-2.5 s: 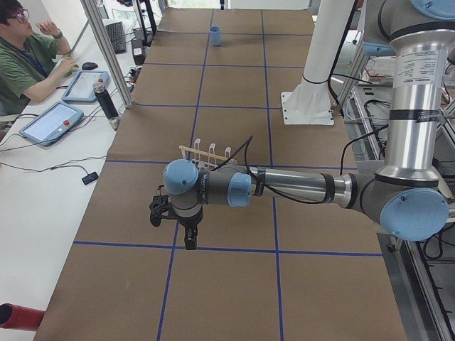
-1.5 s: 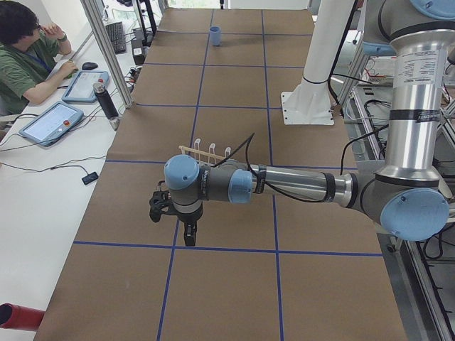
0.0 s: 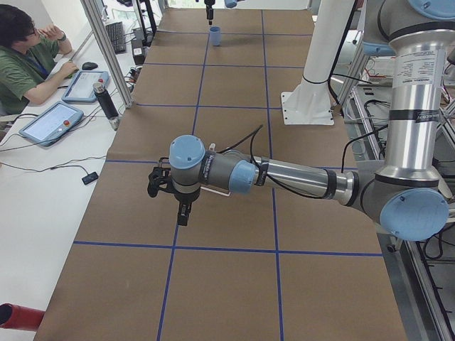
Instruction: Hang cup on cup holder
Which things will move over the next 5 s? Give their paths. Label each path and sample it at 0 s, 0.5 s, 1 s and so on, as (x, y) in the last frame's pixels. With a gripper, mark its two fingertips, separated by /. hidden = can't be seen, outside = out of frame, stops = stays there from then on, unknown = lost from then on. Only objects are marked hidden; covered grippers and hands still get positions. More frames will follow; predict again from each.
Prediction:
light blue cup: (215, 36) (215, 36) (215, 36) (214, 35) (212, 34) (210, 33) (209, 33) (216, 38) (224, 44) (234, 34) (242, 27)
robot's left gripper: (184, 221)/(189, 197) (184, 222)/(190, 198) (185, 223)/(190, 198) (185, 222)/(190, 198) (183, 221)/(189, 197) (180, 217)/(188, 193) (177, 201)/(182, 178) (183, 171)/(184, 147) (190, 130)/(187, 107) (207, 95)/(204, 72) (225, 62)/(223, 39)
robot's right gripper: (210, 26)/(208, 21) (213, 30)/(211, 25) (216, 31)/(214, 27) (216, 33)/(215, 30) (215, 32)/(215, 32) (209, 29)/(209, 29) (208, 29)/(208, 29) (214, 41)/(214, 41) (223, 44)/(223, 45) (232, 37)/(232, 38) (244, 34)/(243, 34)

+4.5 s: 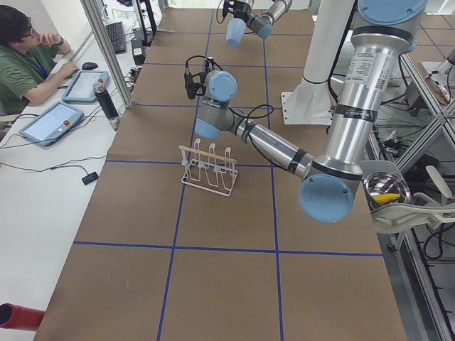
light blue cup: (235, 33) (242, 27) (249, 21) (253, 18) (254, 18) (253, 21) (253, 23) stops
robot's left gripper: (209, 92)/(206, 69) (227, 60)/(225, 37) (236, 42)/(234, 20) (241, 39)/(239, 17) (246, 37)/(244, 16) (253, 38)/(250, 16) (257, 38)/(254, 17) (257, 36)/(255, 16) (256, 37)/(254, 17) stops
robot's right gripper: (233, 37)/(233, 38) (244, 33)/(244, 34) (249, 29)/(249, 30) (249, 26)/(249, 27) (250, 27)/(250, 28) (251, 28)/(251, 29) (251, 30)/(251, 31) (251, 30)/(251, 31) (252, 31)/(251, 32) (252, 31)/(252, 32) (254, 23)/(250, 39)

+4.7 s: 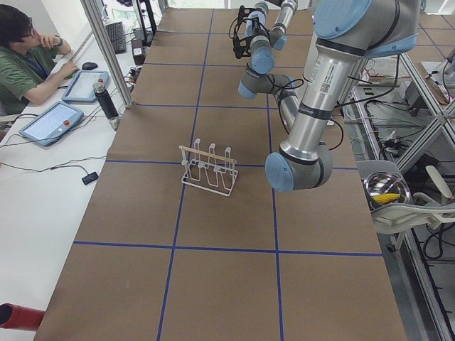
light blue cup: (253, 25) (253, 26) (241, 34) (222, 55) (210, 80) (207, 100) (204, 115) (200, 122) (195, 130) (193, 136) (194, 141)
robot's left gripper: (256, 35)/(255, 20) (256, 37)/(255, 21) (244, 46)/(243, 30) (223, 62)/(224, 46) (210, 88)/(211, 73) (209, 106)/(212, 94) (201, 116)/(206, 106) (194, 125)/(199, 116) (192, 130)/(198, 121) (190, 135)/(195, 126) (191, 141)/(197, 131)
robot's right gripper: (253, 28)/(251, 35) (251, 22)/(247, 41) (235, 27)/(229, 40) (206, 30)/(203, 33) (191, 23)/(189, 16) (204, 21)/(201, 14) (211, 16)/(208, 10) stops

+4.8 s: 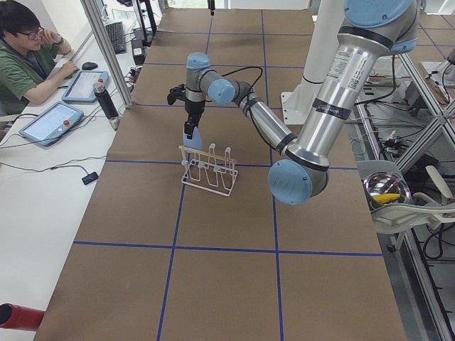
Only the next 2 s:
light blue cup: (193, 139) (196, 144) (200, 148) stops
robot's left gripper: (190, 139)/(195, 130) (192, 138)/(200, 126) (190, 128)/(198, 114) (183, 162)/(189, 145) (182, 216)/(188, 192)
robot's right gripper: (212, 16)/(210, 10) (213, 16)/(211, 10) (216, 16)/(213, 10) (218, 14)/(216, 8) (222, 10)/(221, 5)

